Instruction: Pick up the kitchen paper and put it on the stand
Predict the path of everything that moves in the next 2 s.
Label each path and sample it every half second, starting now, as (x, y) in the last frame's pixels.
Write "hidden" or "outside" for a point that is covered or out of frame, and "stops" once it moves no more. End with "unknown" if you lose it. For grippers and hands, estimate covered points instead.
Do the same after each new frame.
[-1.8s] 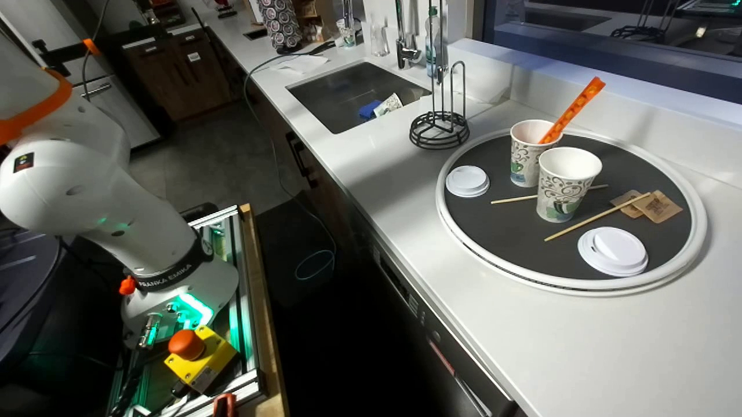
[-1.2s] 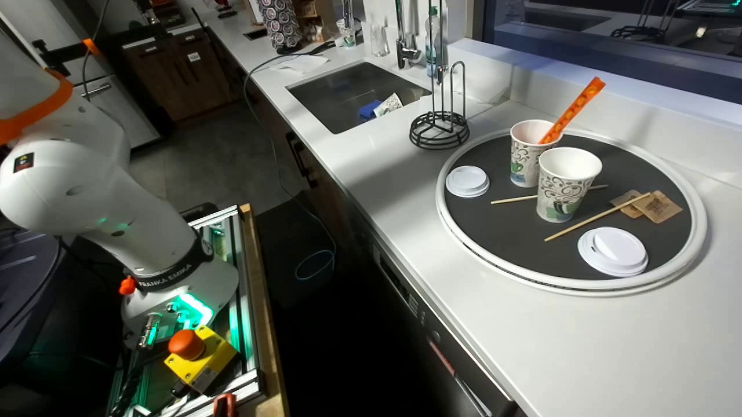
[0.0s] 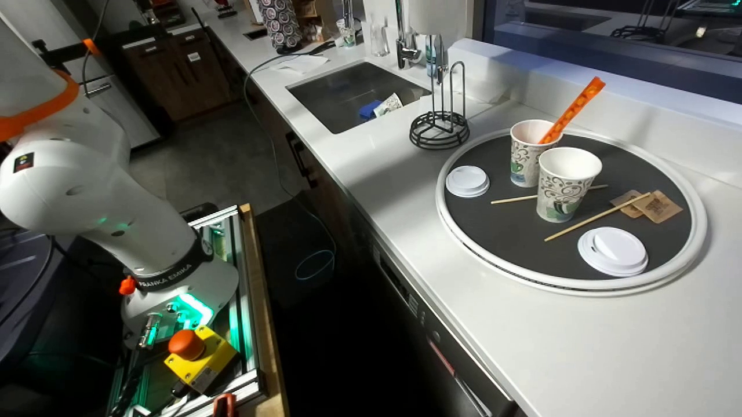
white paper towel roll: (436, 7) (435, 23) (434, 38) (445, 67) (442, 71)

